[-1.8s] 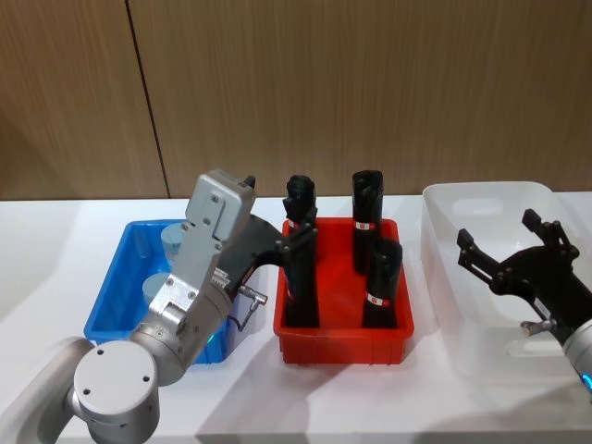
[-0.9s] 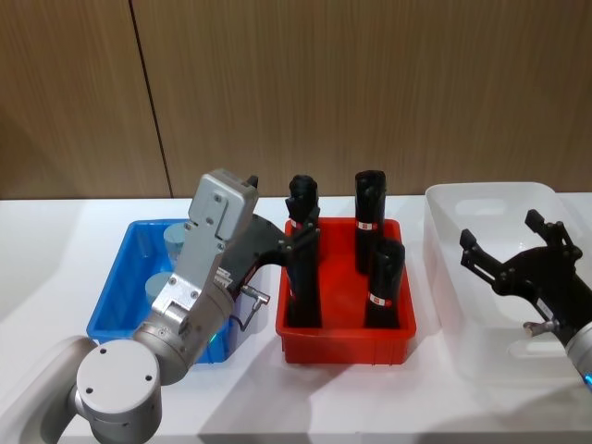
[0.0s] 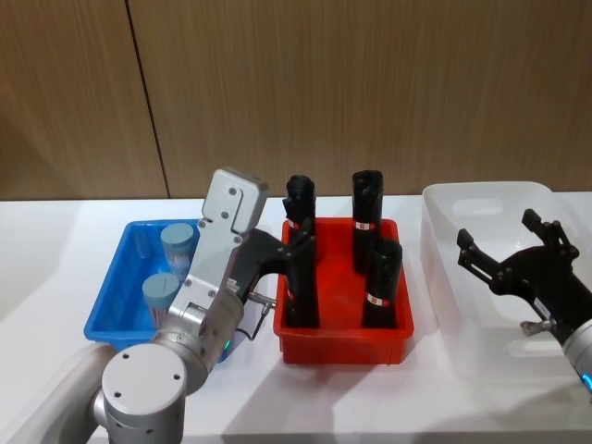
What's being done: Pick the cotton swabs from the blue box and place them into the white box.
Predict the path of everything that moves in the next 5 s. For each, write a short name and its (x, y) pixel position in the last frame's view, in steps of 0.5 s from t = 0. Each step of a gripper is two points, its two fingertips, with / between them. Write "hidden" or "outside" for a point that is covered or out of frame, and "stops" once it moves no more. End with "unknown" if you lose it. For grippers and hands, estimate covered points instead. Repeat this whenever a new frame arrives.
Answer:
cotton swab jar with blue lid: (165, 303) hidden (165, 303) (165, 303) (165, 303) (165, 303) (165, 303) (166, 300) (169, 297) (186, 264) (212, 235)
robot's left gripper: (246, 199)/(307, 222) (204, 222)/(267, 238) (162, 240)/(226, 248) (132, 258)/(194, 262) (126, 265)/(184, 265) (133, 274)/(188, 274) (145, 283)/(197, 284) (155, 290)/(195, 291) (155, 288)/(189, 289) (165, 250)/(201, 254) (195, 214)/(231, 225)

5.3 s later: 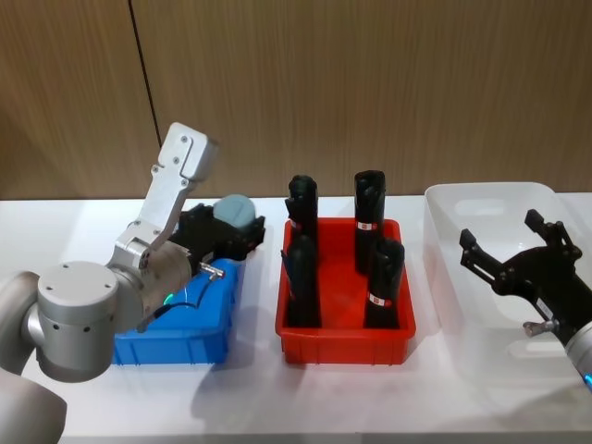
cotton swab jar with blue lid: (233, 227) (263, 232) (292, 237) (317, 245) (339, 255) (356, 263) (358, 266) (359, 268) stops
robot's left gripper: (219, 208)/(254, 222) (255, 215)/(289, 232) (285, 214)/(316, 234) (318, 217)/(346, 238) (345, 228)/(369, 252) (356, 236)/(378, 263) (359, 238)/(380, 266) stops
robot's right gripper: (464, 236)/(527, 217) (464, 236)/(527, 217) (464, 236)/(527, 217) (464, 236)/(527, 217) (464, 236)/(527, 217) (464, 236)/(527, 217) (463, 236)/(525, 216) (448, 249)/(506, 223) (425, 277)/(473, 241) (401, 306)/(438, 261) (380, 319)/(411, 273)

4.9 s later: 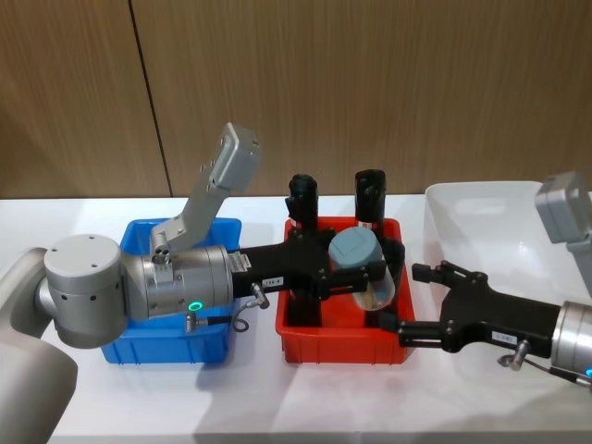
robot's right gripper: (383, 319)/(415, 273) (375, 309)/(407, 264) (370, 299)/(403, 256) (360, 298)/(391, 256) (353, 300)/(384, 257) (350, 306)/(378, 263) (348, 310)/(376, 267) (347, 309)/(375, 267) (344, 298)/(369, 265) (342, 290)/(362, 263) (342, 286)/(362, 260)

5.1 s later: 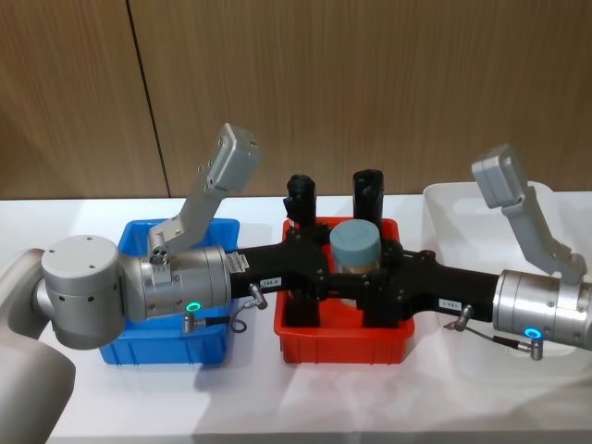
cotton swab jar with blue lid: (355, 262) (380, 260) (417, 249) (460, 234) (501, 226) (528, 307) (533, 327) stops
robot's left gripper: (354, 233)/(385, 275) (354, 233)/(385, 275) (354, 233)/(385, 275) (354, 233)/(385, 275) (354, 233)/(385, 275) (354, 233)/(385, 275) (352, 232)/(384, 274) (336, 224)/(375, 265) (317, 214)/(361, 252) (295, 201)/(345, 237) (271, 190)/(326, 223)
robot's right gripper: (344, 285)/(364, 260) (366, 283)/(386, 259) (401, 270)/(423, 248) (445, 243)/(470, 225) (484, 237)/(512, 221) (496, 246)/(539, 224) (494, 249)/(540, 225) (473, 249)/(523, 225) (461, 243)/(518, 221) (465, 236)/(527, 217) (465, 236)/(527, 217)

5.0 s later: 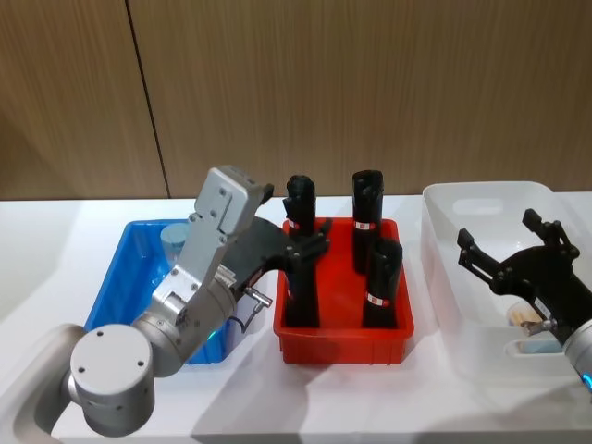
robot's left gripper: (271, 190)/(326, 223) (253, 182)/(312, 212) stops
robot's right gripper: (465, 236)/(527, 217) (464, 236)/(527, 217) (464, 236)/(527, 217) (451, 244)/(511, 222) (418, 260)/(472, 235) (389, 272)/(437, 246) (383, 269)/(430, 246) (380, 272)/(426, 249) (372, 272)/(418, 249) (363, 271)/(409, 249) (364, 266)/(395, 251)

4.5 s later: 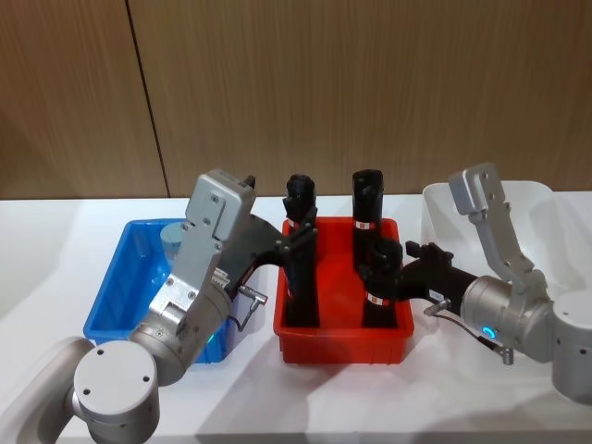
black roll of garbage bags: (382, 285) (381, 284) (388, 267) (404, 225) (420, 184) (453, 172) (487, 184) (507, 215) (511, 256) (520, 271) (522, 274)
robot's right gripper: (363, 271)/(409, 249) (364, 266)/(395, 251) (370, 254)/(389, 245) (382, 217)/(400, 209) (414, 154)/(434, 147) (456, 126)/(477, 118) (483, 152)/(504, 145) (504, 176)/(526, 170) (499, 188)/(545, 177) (494, 194)/(549, 180) (484, 208)/(541, 192)

